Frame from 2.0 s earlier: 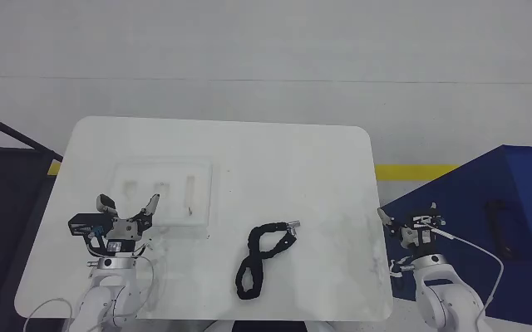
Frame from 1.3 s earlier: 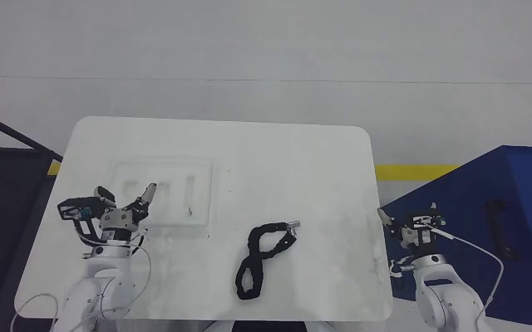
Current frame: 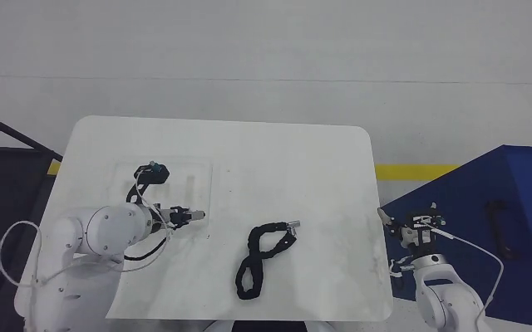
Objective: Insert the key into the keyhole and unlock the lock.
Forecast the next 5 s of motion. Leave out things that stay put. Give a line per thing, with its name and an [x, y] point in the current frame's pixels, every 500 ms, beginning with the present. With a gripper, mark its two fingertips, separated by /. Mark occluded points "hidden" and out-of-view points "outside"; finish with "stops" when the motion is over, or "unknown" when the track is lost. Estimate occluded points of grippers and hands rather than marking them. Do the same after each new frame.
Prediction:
silver key: [190, 211] hidden hidden hidden hidden hidden hidden hidden [160, 203] [149, 187] [126, 193]
white foam tray: [158, 191] [158, 191] [158, 191] [158, 191] [158, 191] [158, 191] [158, 191] [156, 190] [149, 186] stops
robot's left gripper: [157, 215]/[205, 214] [158, 210]/[204, 210] [158, 210]/[205, 210] [169, 206]/[213, 204] [177, 209]/[202, 208] [182, 209]/[200, 209] [188, 209]/[194, 209] [188, 209]/[189, 209] [168, 199]/[168, 199] [146, 178]/[147, 178] [124, 192]/[124, 192]

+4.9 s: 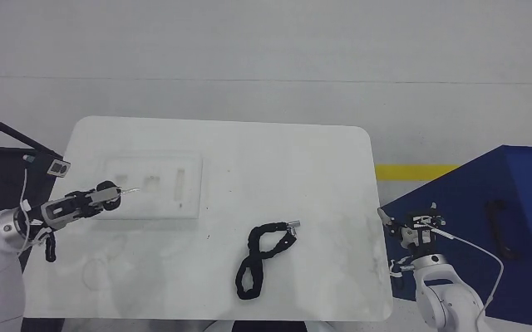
robot's right gripper: [376, 211]/[428, 204] [376, 211]/[428, 204] [370, 213]/[421, 204] [292, 249]/[340, 222] [260, 263]/[295, 213] [236, 270]/[252, 212] [255, 263]/[268, 210] [267, 253]/[279, 210] [274, 241]/[281, 217] [273, 241]/[280, 218] [277, 231]/[278, 230]

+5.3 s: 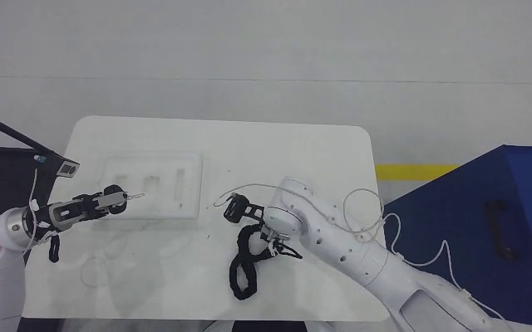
silver key: [130, 197] [130, 197] [130, 197] [130, 197] [130, 197] [130, 197] [130, 197] [130, 197] [130, 197] [138, 199] [150, 207]
black chain lock: [254, 256] [236, 247] [230, 240] [233, 229] [227, 219] [211, 208] [212, 200] [213, 201] [213, 202] [212, 206] [212, 209]
robot's left gripper: [128, 195]/[128, 195] [128, 195]/[128, 195] [128, 195]/[128, 195] [128, 195]/[128, 195] [128, 195]/[128, 195] [128, 195]/[128, 195] [128, 195]/[128, 195] [128, 195]/[128, 195] [128, 195]/[128, 195] [128, 195]/[128, 195] [150, 206]/[150, 206]
robot's right gripper: [266, 231]/[266, 230] [259, 230]/[259, 229] [242, 225]/[242, 225] [242, 212]/[242, 212] [231, 208]/[230, 208] [210, 190]/[210, 190] [209, 186]/[209, 186] [216, 183]/[216, 184] [218, 183]/[218, 184] [214, 190]/[214, 190] [214, 195]/[214, 195]

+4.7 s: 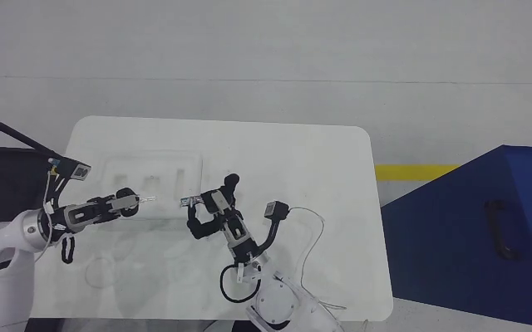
silver key: [142, 200] [155, 211] [165, 209] [166, 210] [167, 210] [168, 209] [171, 208] [174, 215] [177, 217] [182, 214] [187, 212]
robot's left gripper: [140, 198]/[140, 198] [152, 208]/[152, 208] [163, 207]/[163, 207] [164, 209]/[164, 209] [165, 208]/[165, 208] [166, 206]/[166, 206] [170, 206]/[170, 206] [173, 207]/[165, 206] [169, 209]/[154, 208] [172, 211]/[159, 210] [180, 212]/[157, 217]
robot's right gripper: [214, 192]/[214, 192] [215, 194]/[215, 195] [214, 197]/[214, 197] [213, 197]/[212, 198] [212, 199]/[212, 199] [210, 200]/[210, 200] [206, 201]/[206, 201] [205, 200]/[205, 201] [226, 191]/[226, 192] [218, 198]/[218, 199] [224, 196]/[224, 197]

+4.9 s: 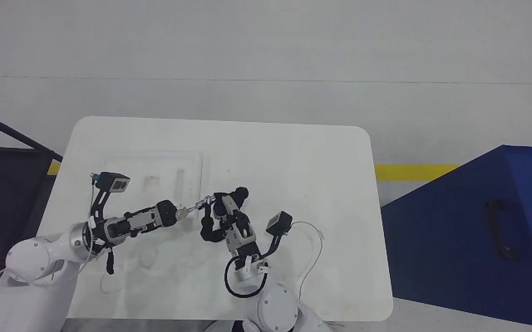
robot's left gripper: [176, 210]/[152, 216] [190, 212]/[176, 215] [192, 214]/[185, 216] [190, 214]/[190, 214] [194, 215]/[194, 215] [197, 219]/[197, 220] [191, 211]/[191, 212] [191, 212]/[191, 213] [178, 207]/[178, 208] [184, 209]/[184, 209] [185, 211]/[185, 211]
robot's right gripper: [224, 197]/[223, 197] [225, 196]/[225, 197] [224, 196]/[223, 197] [223, 194]/[222, 194] [221, 193]/[220, 194] [226, 191]/[226, 192] [225, 193]/[224, 194] [231, 192]/[231, 192] [236, 187]/[225, 200] [232, 184]/[217, 200] [223, 192]/[220, 194]

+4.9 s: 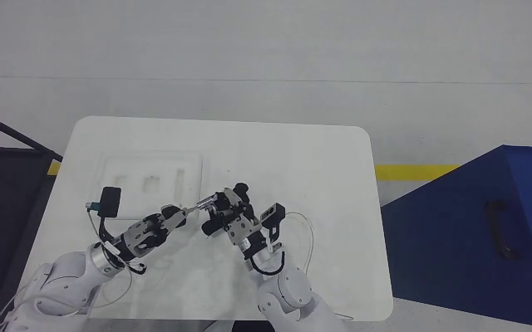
silver key: [188, 211] [192, 213] [195, 215] [200, 216] [202, 217] [201, 218] [198, 216] [202, 217] [207, 217] [213, 218] [216, 216]
black chain lock: [223, 208] [224, 209] [226, 210] [229, 211] [231, 212] [230, 211] [228, 209] [229, 213] [232, 219] [234, 225] [237, 223]
robot's left gripper: [185, 211]/[185, 211] [186, 210]/[186, 210] [193, 216]/[193, 217] [200, 216]/[201, 216] [200, 217]/[201, 217] [197, 218]/[198, 218] [193, 215]/[201, 222] [144, 194]/[197, 232] [135, 188]/[190, 226] [135, 187]/[192, 228] [167, 187]/[203, 228]
robot's right gripper: [224, 190]/[218, 196] [227, 191]/[224, 193] [226, 193]/[223, 195] [226, 195]/[224, 198] [229, 196]/[228, 197] [228, 196]/[227, 197] [227, 195]/[226, 196] [244, 189]/[243, 189] [223, 218]/[223, 218] [223, 215]/[223, 215] [226, 213]/[227, 212]

